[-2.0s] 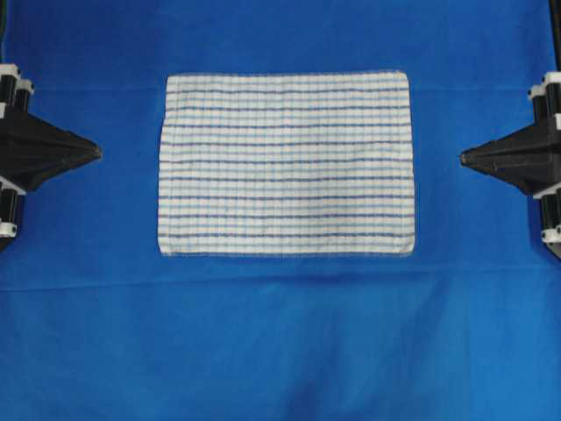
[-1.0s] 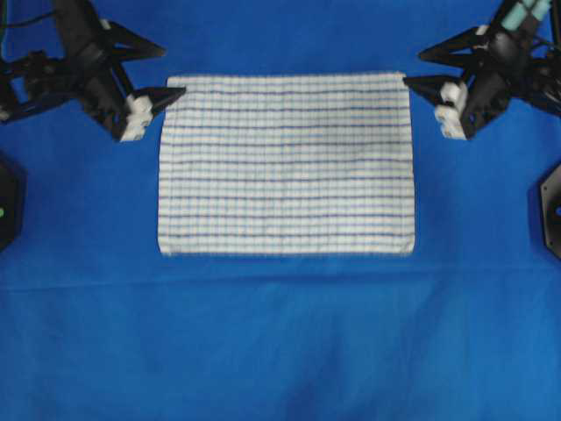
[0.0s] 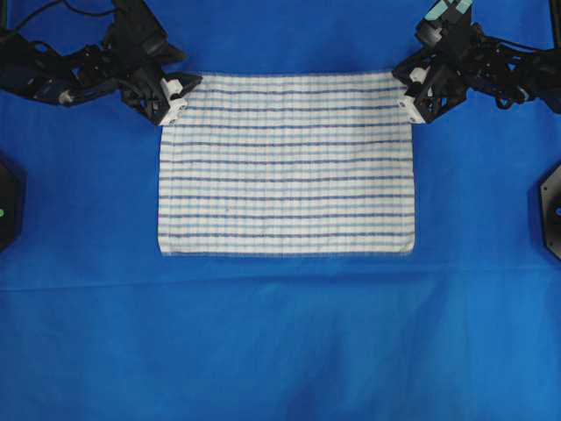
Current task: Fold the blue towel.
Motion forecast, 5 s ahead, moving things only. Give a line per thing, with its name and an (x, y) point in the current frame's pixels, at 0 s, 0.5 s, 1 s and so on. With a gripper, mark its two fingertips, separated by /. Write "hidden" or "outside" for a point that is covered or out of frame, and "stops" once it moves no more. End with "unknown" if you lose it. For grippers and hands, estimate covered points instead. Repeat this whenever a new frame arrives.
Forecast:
blue-striped white towel: (286, 165) (286, 163) (287, 157) (287, 158) (287, 184) (287, 201) stops
robot's left gripper: (183, 57)/(200, 82) (193, 74)/(195, 77) (194, 57)/(196, 61) (188, 69)/(190, 73) (192, 152)/(193, 156) (188, 218)/(188, 223) (183, 233)/(183, 237) (181, 207)/(182, 241) (181, 156)/(187, 190) (178, 145)/(186, 177) (178, 161)/(179, 166)
robot's right gripper: (391, 79)/(406, 61) (393, 76)/(404, 63) (394, 61)/(405, 48) (396, 70)/(406, 57) (403, 151)/(410, 134) (410, 216)/(413, 199) (407, 231)/(410, 214) (398, 244)/(405, 203) (400, 185)/(417, 144) (393, 175)/(411, 137) (397, 166)/(403, 153)

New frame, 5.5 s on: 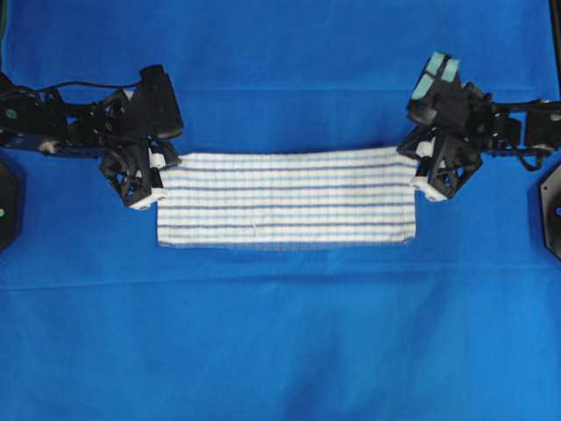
blue-striped white towel: (287, 199) (299, 154) (314, 142) (330, 138) (371, 142) (371, 148) (333, 151) (330, 152) (314, 153) stops
robot's left gripper: (179, 158)/(180, 161) (174, 139)/(175, 143) (209, 168)/(210, 172) (308, 237)/(308, 242) (385, 254)/(385, 259) (388, 252)/(388, 257) (314, 253)/(314, 257) (307, 245)/(307, 250) (302, 224)/(305, 264) (277, 146)/(280, 191) (210, 86)/(217, 133)
robot's right gripper: (399, 158)/(406, 144) (427, 126)/(434, 111) (407, 101)/(415, 85) (358, 20)/(367, 5) (360, 6)/outside (377, 26)/(386, 11) (307, 31)/(315, 16) (305, 29)/(313, 14) (301, 39)/outside (337, 80)/(352, 28) (401, 137)/(411, 80)

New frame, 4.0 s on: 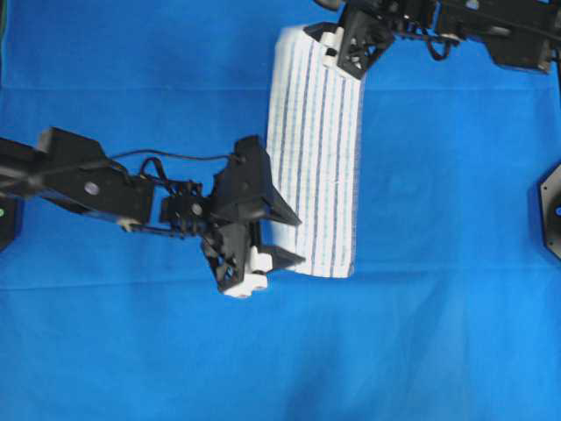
blue-striped white towel: (314, 153) (313, 153) (313, 153) (312, 153) (312, 153) (312, 153) (312, 153) (312, 153) (309, 139) (307, 126) (308, 128)
robot's left gripper: (301, 224)/(305, 264) (277, 145)/(279, 190) (209, 86)/(216, 133) (192, 87)/(199, 134) (223, 37)/(241, 93) (260, 6)/(286, 50) (277, 7)/(303, 46) (291, 35)/(295, 41) (286, 38)/(289, 43) (280, 5)/(283, 10) (282, 7)/(284, 13)
robot's right gripper: (301, 39)/outside (337, 81)/(353, 28) (402, 137)/(411, 81) (405, 148)/(413, 93) (396, 99)/(417, 43) (360, 59)/(387, 18) (356, 56)/(384, 21) (360, 50)/(370, 38) (357, 49)/(367, 36) (355, 20)/(366, 8) (359, 21)/(369, 7)

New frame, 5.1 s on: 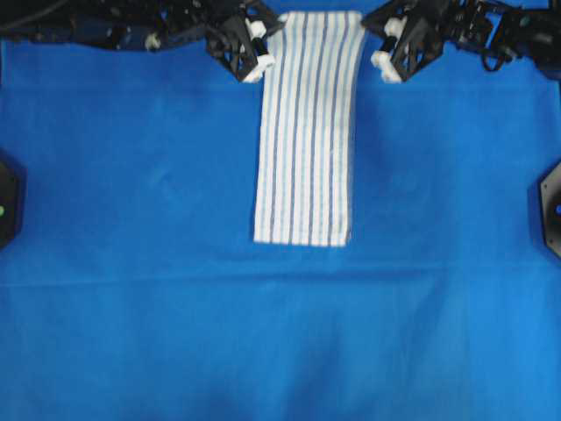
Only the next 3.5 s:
blue-striped white towel: (308, 129) (306, 155) (305, 177) (305, 183) stops
robot's left gripper: (283, 19)/(285, 25) (273, 102)/(274, 108) (272, 175)/(273, 181) (269, 208)/(268, 215) (265, 210)/(265, 217) (262, 194)/(259, 230) (235, 162)/(229, 209) (135, 123)/(132, 178)
robot's right gripper: (360, 29)/(370, 15) (353, 114)/(359, 98) (354, 182)/(357, 164) (353, 215)/(355, 197) (351, 223)/(352, 205) (346, 243)/(351, 193) (376, 210)/(378, 153) (465, 175)/(468, 111)

